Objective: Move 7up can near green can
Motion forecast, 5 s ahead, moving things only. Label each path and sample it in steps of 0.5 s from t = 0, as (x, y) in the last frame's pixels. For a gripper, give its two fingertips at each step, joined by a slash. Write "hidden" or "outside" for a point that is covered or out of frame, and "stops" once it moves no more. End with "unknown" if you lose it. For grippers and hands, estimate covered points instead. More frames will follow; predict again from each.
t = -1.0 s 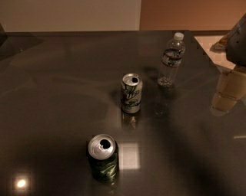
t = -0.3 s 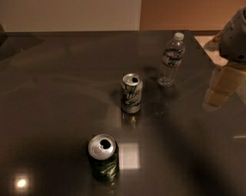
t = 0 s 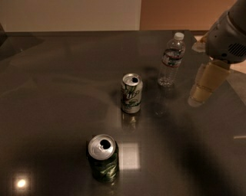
silver 7up can: (131, 93) (131, 93) (131, 93) (131, 93) (131, 93) (131, 93) (131, 93) (135, 94) (139, 95) (139, 103) (138, 112)
robot gripper: (193, 104)/(193, 47) (171, 101)/(172, 49) (156, 102)/(159, 52) (144, 104)/(148, 56) (133, 106)/(138, 59) (130, 106)/(133, 65) (129, 98)/(129, 77) (134, 99)/(133, 77) (139, 100)/(136, 77) (141, 110)/(135, 83) (142, 121)/(132, 91)

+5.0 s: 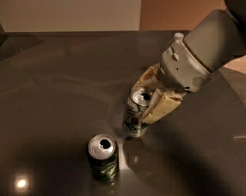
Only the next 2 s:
silver 7up can: (138, 112) (136, 124) (135, 132) (134, 136) (133, 136)
robot gripper: (142, 121)/(132, 91) (141, 134)/(129, 103) (140, 144)/(126, 111) (140, 147)/(125, 114) (139, 147)/(124, 113)

